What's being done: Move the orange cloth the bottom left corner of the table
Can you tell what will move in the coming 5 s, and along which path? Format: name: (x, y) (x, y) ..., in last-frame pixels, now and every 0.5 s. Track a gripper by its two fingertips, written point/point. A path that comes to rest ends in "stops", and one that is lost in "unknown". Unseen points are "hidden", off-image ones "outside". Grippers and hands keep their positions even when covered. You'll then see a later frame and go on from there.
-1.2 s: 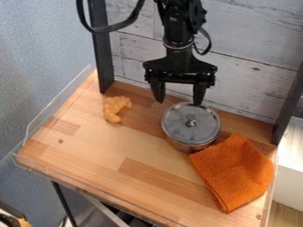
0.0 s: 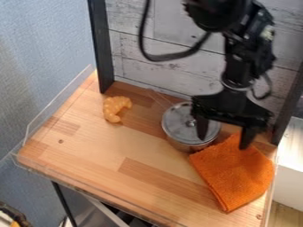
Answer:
orange cloth: (233, 172) (233, 172) (233, 172) (233, 173) (231, 176) (200, 175) (169, 175) (138, 174) (108, 165) (83, 155) (76, 152)
black robot gripper: (202, 139)/(242, 149) (220, 154)/(259, 168) (224, 159)/(261, 174) (222, 167)/(257, 181) (220, 172)/(254, 185) (188, 172)/(222, 183) (155, 173)/(190, 181) (123, 174)/(159, 179) (92, 164)/(127, 166) (63, 157)/(98, 154) (56, 152)/(91, 147)

